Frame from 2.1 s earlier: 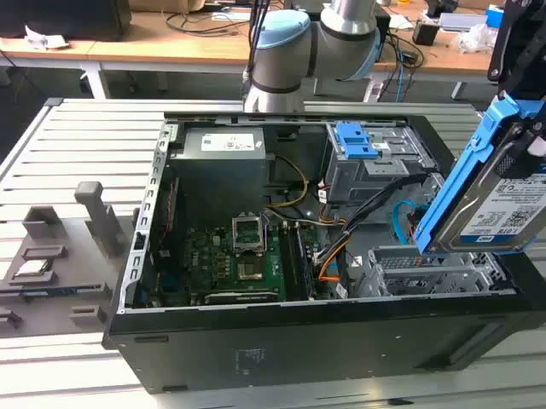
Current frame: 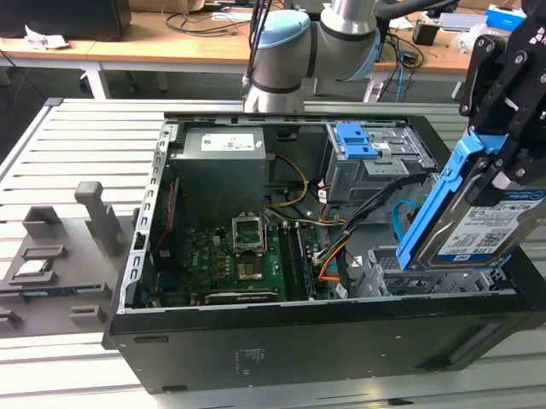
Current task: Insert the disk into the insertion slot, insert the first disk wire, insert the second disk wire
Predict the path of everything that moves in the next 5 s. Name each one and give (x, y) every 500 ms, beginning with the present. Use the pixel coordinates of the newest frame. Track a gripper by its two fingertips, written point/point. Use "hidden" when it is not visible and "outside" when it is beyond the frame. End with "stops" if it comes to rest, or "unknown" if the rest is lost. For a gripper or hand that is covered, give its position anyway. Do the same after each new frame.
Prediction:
hard disk in blue caddy: (478, 206) (468, 206) (460, 206) (453, 207) (447, 211) (443, 216) (441, 221) (437, 227) (431, 236) (421, 256) (410, 276)
black Robotiq gripper: (482, 203)/(478, 193) (471, 202)/(467, 192) (460, 201)/(456, 192) (452, 202)/(447, 193) (444, 206)/(441, 197) (440, 211)/(436, 202) (437, 216)/(434, 206) (433, 222)/(430, 213) (429, 228)/(425, 217) (428, 228)/(422, 213) (427, 228)/(419, 209)

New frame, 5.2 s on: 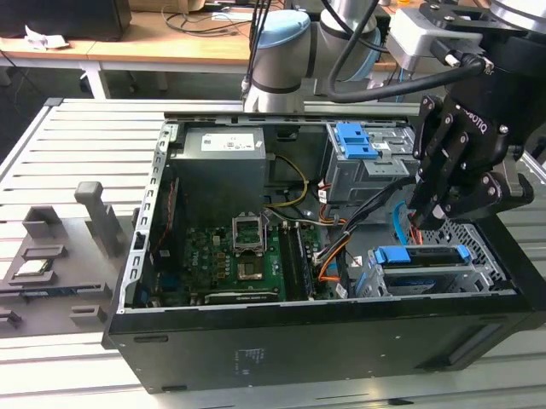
black Robotiq gripper: (427, 228)/(418, 207) (423, 223)/(419, 214) (423, 223)/(421, 219) (426, 225)/(424, 221) (425, 230)/(423, 226) (432, 232)/(430, 227) (442, 230)/(441, 226) (444, 231)/(442, 226) (445, 224)/(443, 220) (445, 212)/(444, 208) (442, 212)/(439, 207)

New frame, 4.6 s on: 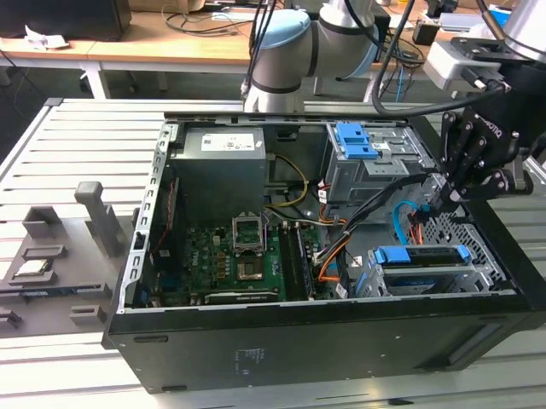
multicolored power cable with black connector: (417, 223) (417, 223) (417, 223) (417, 223) (417, 223) (417, 223) (422, 228) (427, 234) (430, 238) stops
black Robotiq gripper: (444, 210)/(442, 206) (441, 213)/(438, 207) (438, 215)/(435, 208) (435, 216)/(431, 209) (434, 217)/(431, 211) (433, 217)/(431, 213) (439, 231)/(437, 227) (444, 244)/(442, 240) (444, 251)/(442, 247) stops

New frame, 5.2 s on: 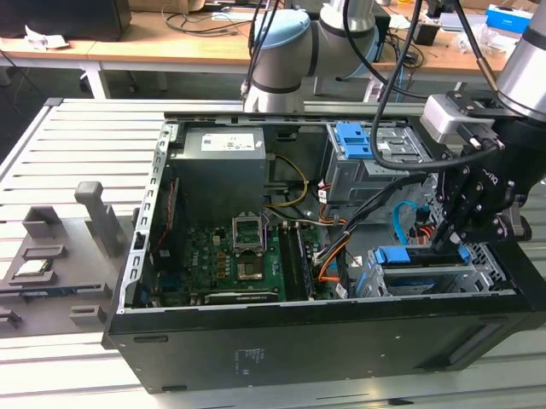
black Robotiq gripper: (443, 253)/(441, 249) (443, 254)/(441, 249) (444, 253)/(442, 249) (446, 251)/(444, 247) (451, 239)/(449, 233) (453, 232)/(450, 227) (451, 230)/(448, 223) (448, 228)/(444, 219) (445, 227)/(441, 215) (443, 225)/(438, 211) (440, 221)/(435, 207)

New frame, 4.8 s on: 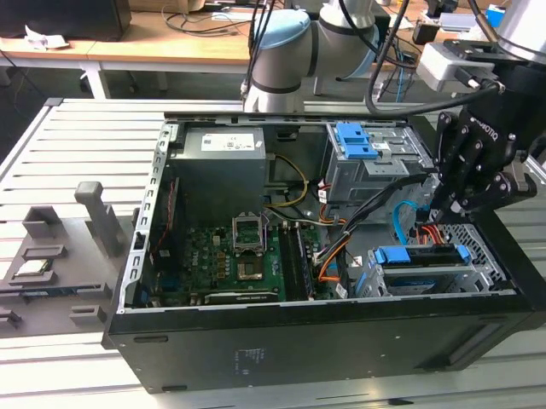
blue SATA data cable: (404, 216) (404, 216) (404, 216) (404, 216) (405, 217) (406, 222) (408, 226) stops
black Robotiq gripper: (444, 222)/(439, 209) (433, 218)/(428, 205) (425, 217)/(421, 206) (419, 217)/(416, 210) (421, 223)/(420, 218) (421, 234)/(420, 228) (423, 242)/(421, 236) (425, 248)/(423, 243) stops

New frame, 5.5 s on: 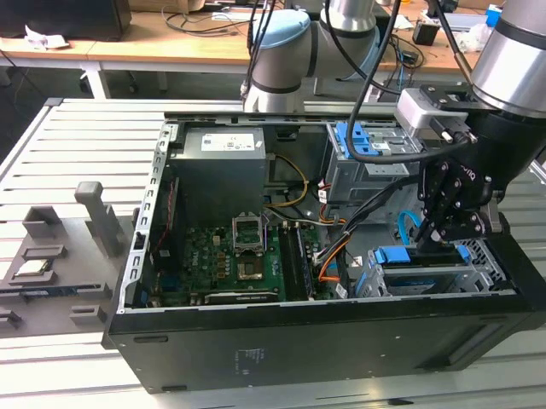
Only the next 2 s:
black Robotiq gripper: (427, 251)/(425, 246) (426, 253)/(424, 248) (426, 254)/(424, 249) (430, 245)/(428, 240) (434, 236)/(433, 231)

